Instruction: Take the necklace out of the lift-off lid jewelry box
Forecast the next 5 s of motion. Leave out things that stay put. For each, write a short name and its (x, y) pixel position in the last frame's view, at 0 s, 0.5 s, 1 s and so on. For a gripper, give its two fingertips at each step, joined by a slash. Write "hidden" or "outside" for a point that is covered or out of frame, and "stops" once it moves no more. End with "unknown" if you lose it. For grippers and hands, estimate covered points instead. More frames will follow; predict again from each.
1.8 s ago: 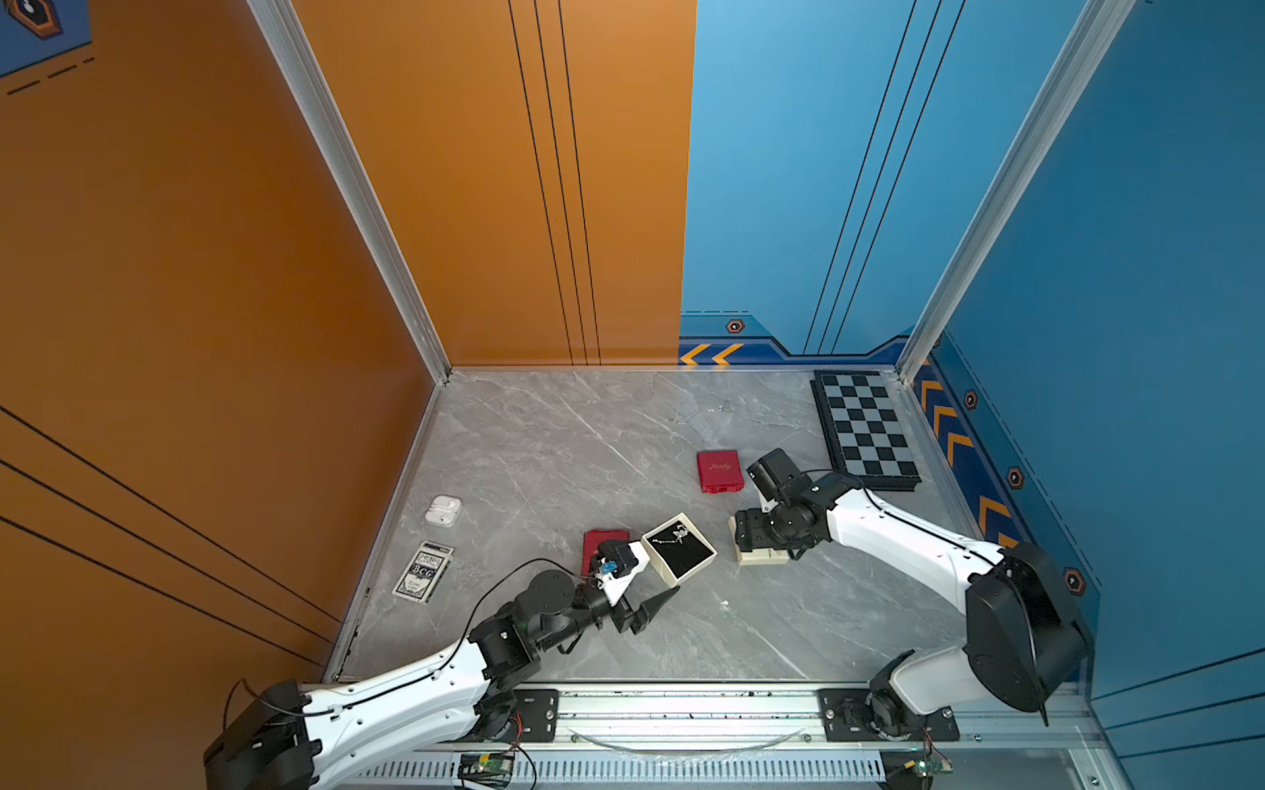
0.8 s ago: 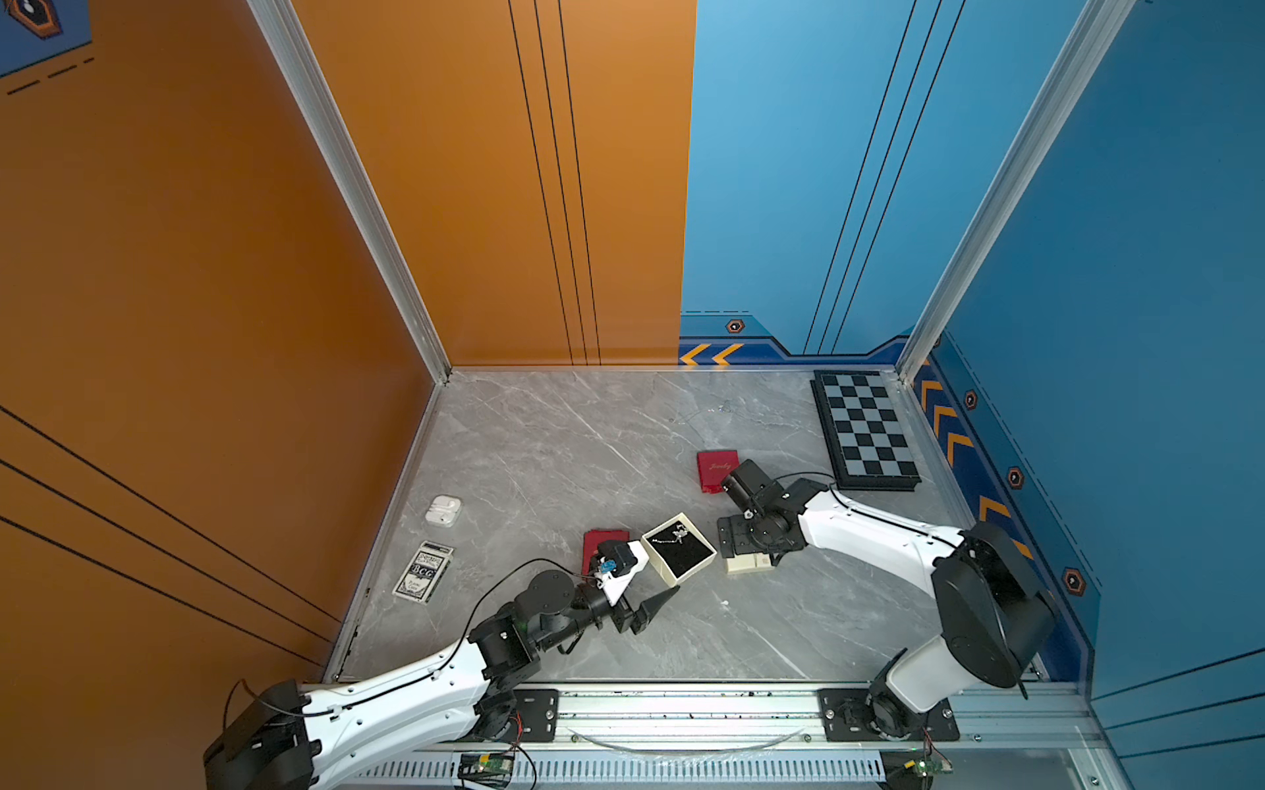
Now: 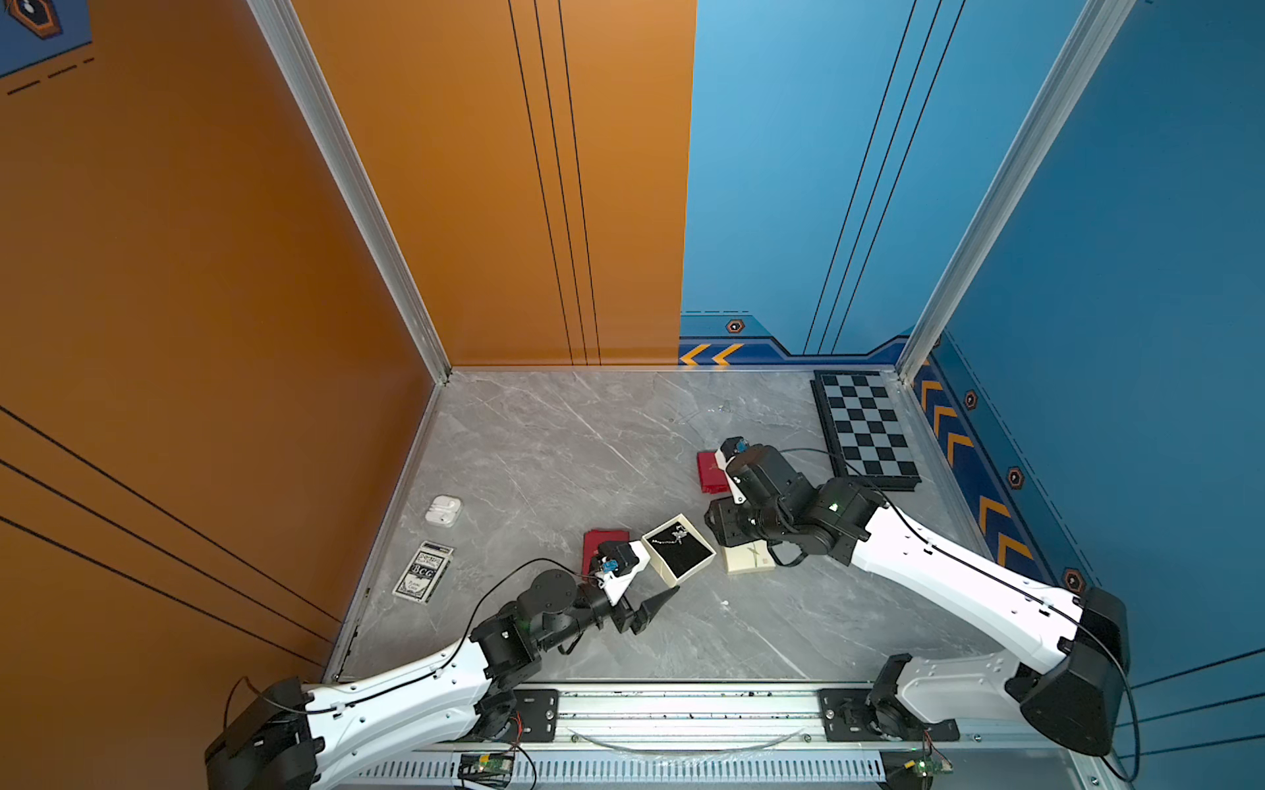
robot's left gripper: (650, 545)/(677, 587) (650, 545)/(677, 587) (650, 545)/(676, 587) (650, 546)/(676, 588) (640, 536)/(675, 582) (615, 533)/(656, 568) (587, 533)/(634, 551) stops
robot's right gripper: (706, 520)/(729, 515) (697, 531)/(713, 525) (692, 535)/(701, 531) (693, 536)/(694, 535) (694, 534)/(694, 534) (707, 522)/(707, 521) (693, 538)/(693, 538) (695, 545)/(695, 545) (691, 545)/(697, 544) (686, 536)/(701, 533) (669, 539)/(692, 530)

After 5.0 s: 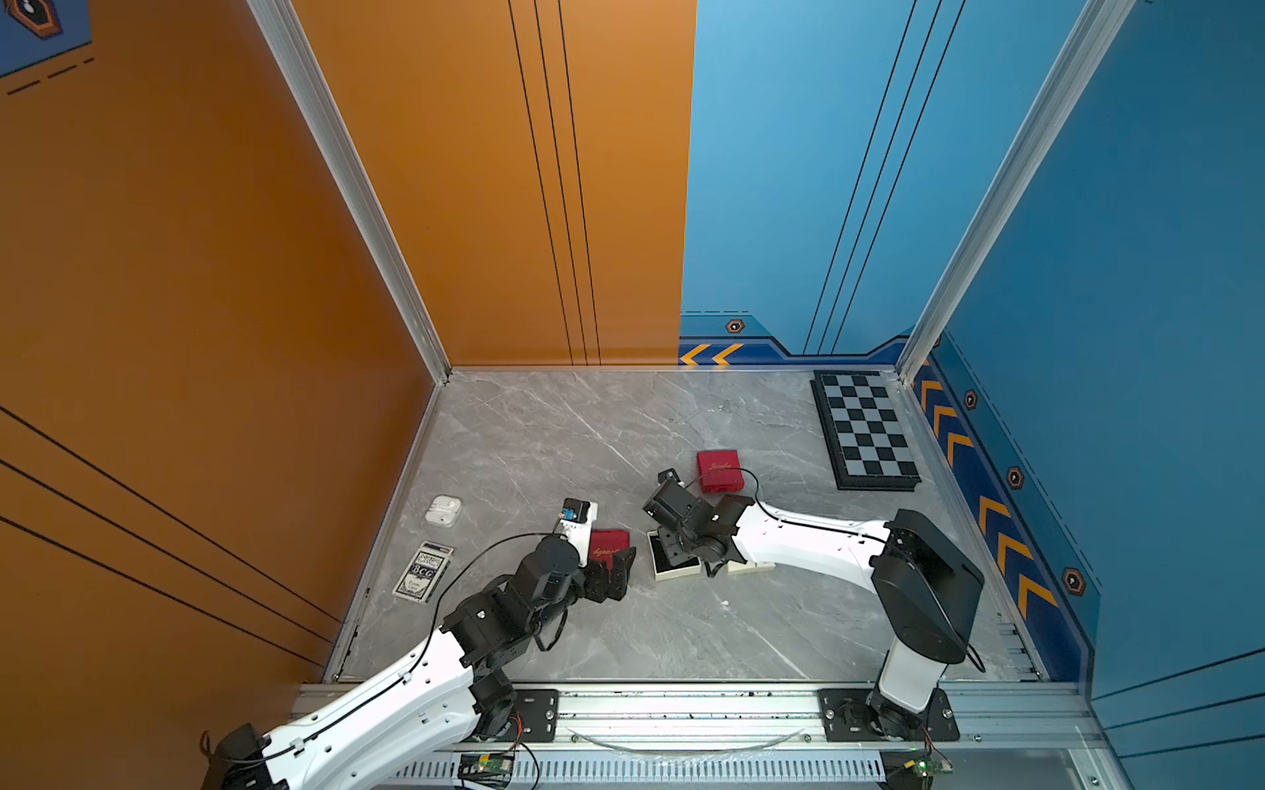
robot's left gripper: (586, 537)/(633, 551) (584, 537)/(632, 550) (583, 536)/(631, 549) (587, 538)/(629, 549) (589, 539)/(630, 550) (591, 540)/(631, 551) (614, 545)/(646, 555) (637, 549)/(660, 556) (645, 547)/(666, 553) (640, 544)/(663, 550) (633, 537)/(659, 545)

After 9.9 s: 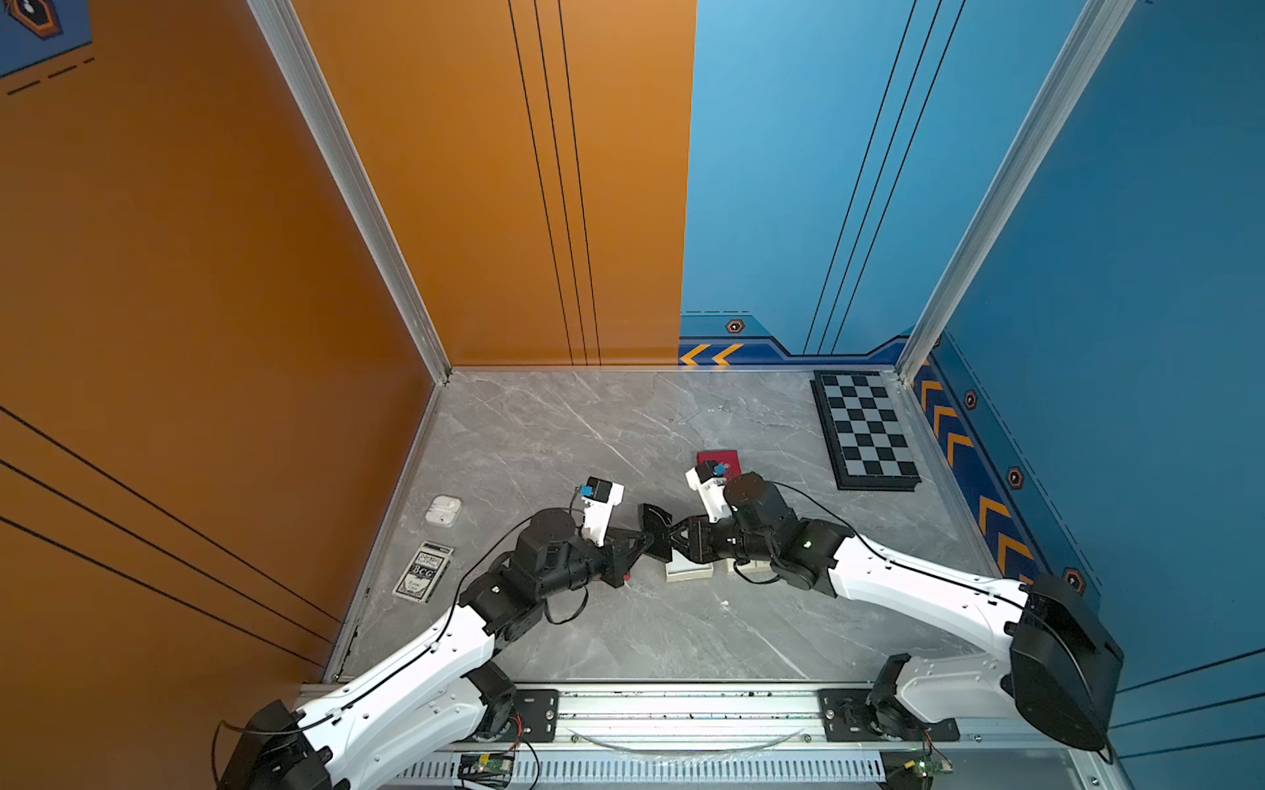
black foam insert: (656, 531) (656, 531) (655, 531) (654, 529) (656, 526) (656, 527) (658, 529) (660, 535) (655, 549) (625, 550) (602, 548)
thin silver necklace: (660, 521) (660, 521) (659, 521) (658, 520) (660, 518) (664, 515) (667, 511) (663, 496) (656, 466) (644, 449) (638, 436)
robot's left gripper: (651, 537)/(652, 538) (651, 536)/(651, 537) (650, 536)/(650, 536) (647, 535)/(647, 536) (649, 532)/(649, 532) (648, 533)/(649, 533) (649, 534)/(650, 534) (651, 539)/(651, 540) (650, 561)/(650, 561) (621, 555)/(621, 556) (594, 557)/(595, 557)
robot's right gripper: (663, 536)/(672, 535) (659, 524)/(669, 522) (657, 525)/(675, 522) (656, 525)/(671, 524) (659, 518)/(671, 517) (667, 516)/(673, 517) (675, 506)/(677, 506) (674, 469)/(675, 469) (665, 419)/(666, 419) (642, 415)/(644, 415) (635, 430)/(636, 430)

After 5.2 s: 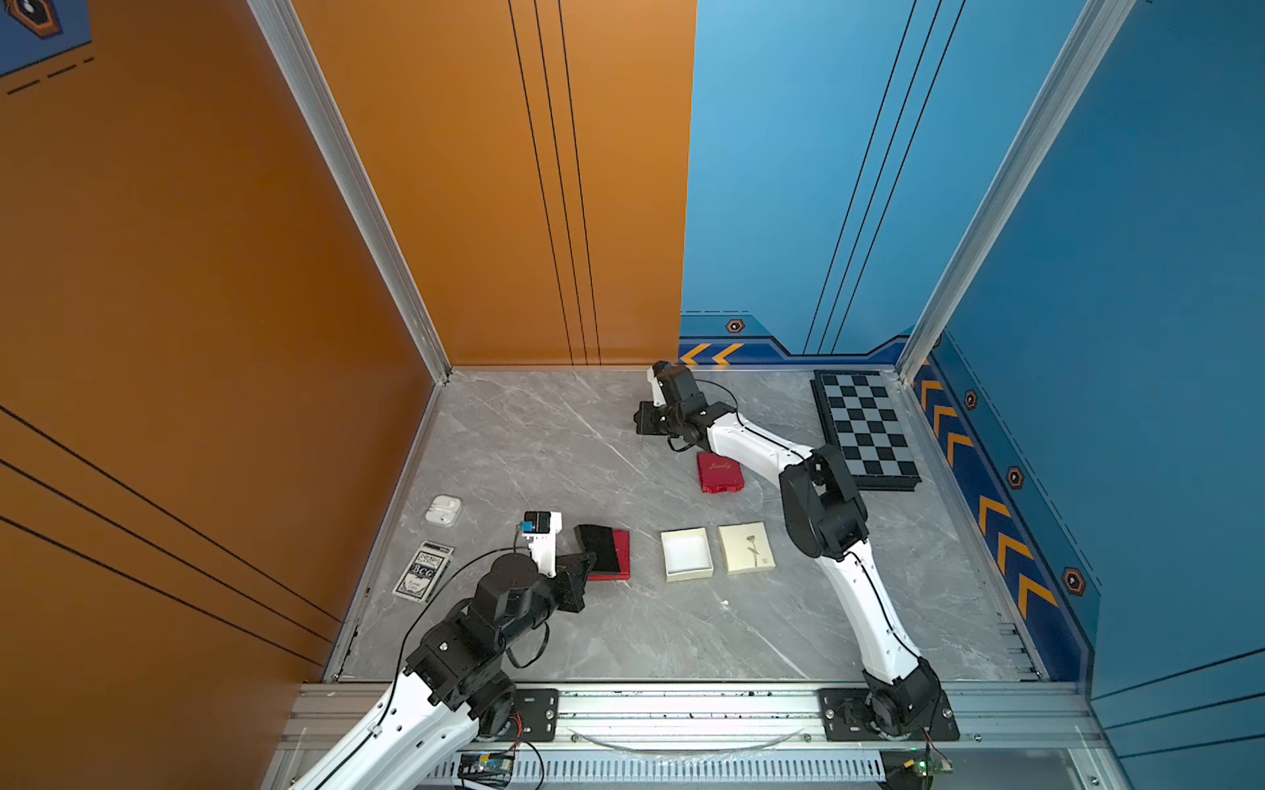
black foam insert: (597, 549) (601, 545) (618, 531) (635, 517) (662, 506) (677, 501) (685, 504) (698, 510) (695, 529) (688, 542) (686, 546)
robot's left gripper: (593, 557)/(594, 557) (597, 553)/(597, 553) (607, 543)/(608, 543) (631, 524)/(631, 524) (656, 512)/(657, 512) (674, 510)/(674, 510) (681, 513)/(682, 513) (678, 513)/(685, 515) (659, 518)/(669, 518) (657, 534)/(670, 537) (659, 544)/(672, 547)
robot's right gripper: (636, 416)/(638, 417) (638, 400)/(643, 402) (648, 411)/(663, 415) (688, 452)/(707, 457) (696, 505)/(721, 509) (687, 512)/(710, 515) (684, 507)/(696, 509) (702, 506)/(704, 506) (705, 527)/(707, 527) (688, 538)/(690, 538) (687, 546)/(689, 546)

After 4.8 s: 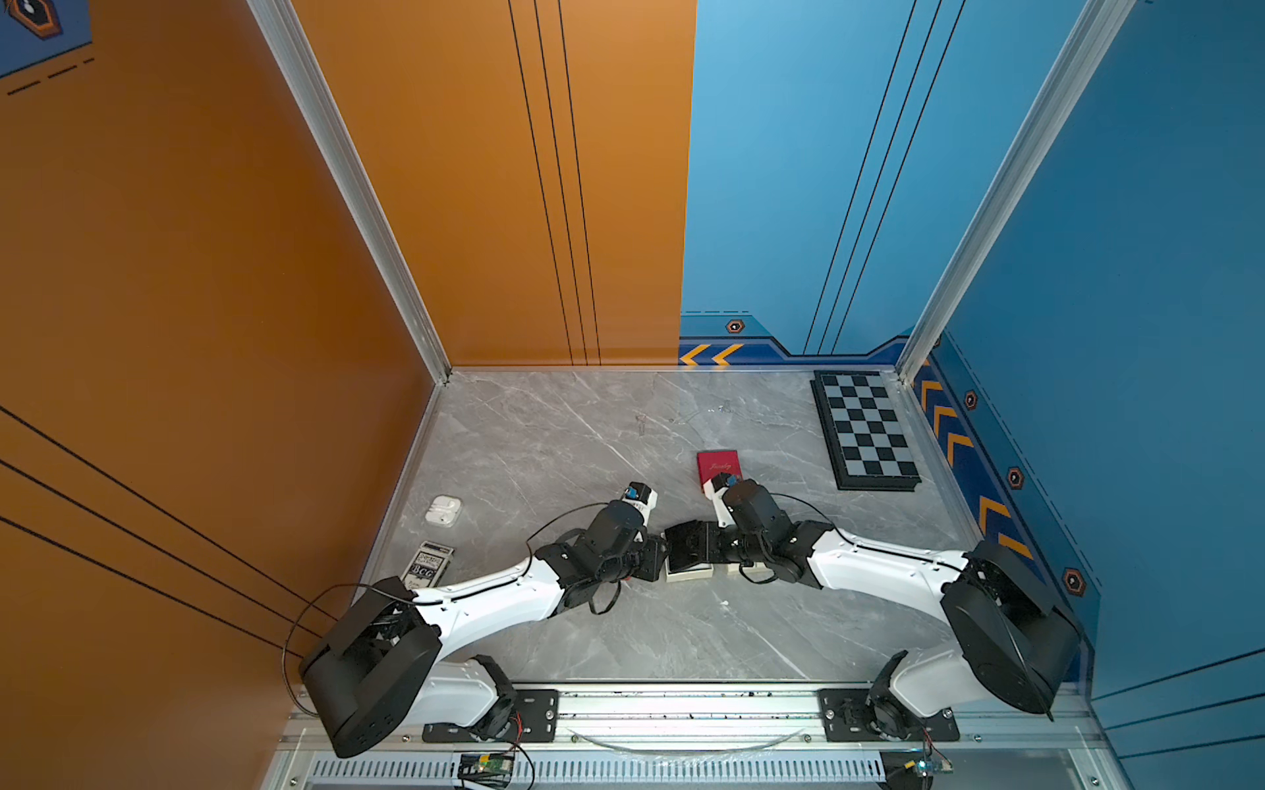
robot's left gripper: (658, 544)/(671, 547) (662, 545)/(674, 549) (670, 546)/(681, 549) (673, 547)/(681, 549) (673, 547)/(680, 550) (673, 548)/(681, 551) (674, 548)/(681, 550) (671, 541)/(679, 544) (648, 529)/(665, 534) (623, 530)/(650, 538) (614, 532)/(644, 541)
robot's right gripper: (688, 543)/(689, 543) (685, 547)/(686, 547) (686, 551)/(687, 551) (682, 552)/(691, 551) (686, 540)/(699, 540) (688, 544)/(694, 544) (687, 550)/(692, 550) (690, 545)/(695, 545) (688, 544)/(699, 542) (713, 536)/(747, 531) (724, 549)/(772, 542)

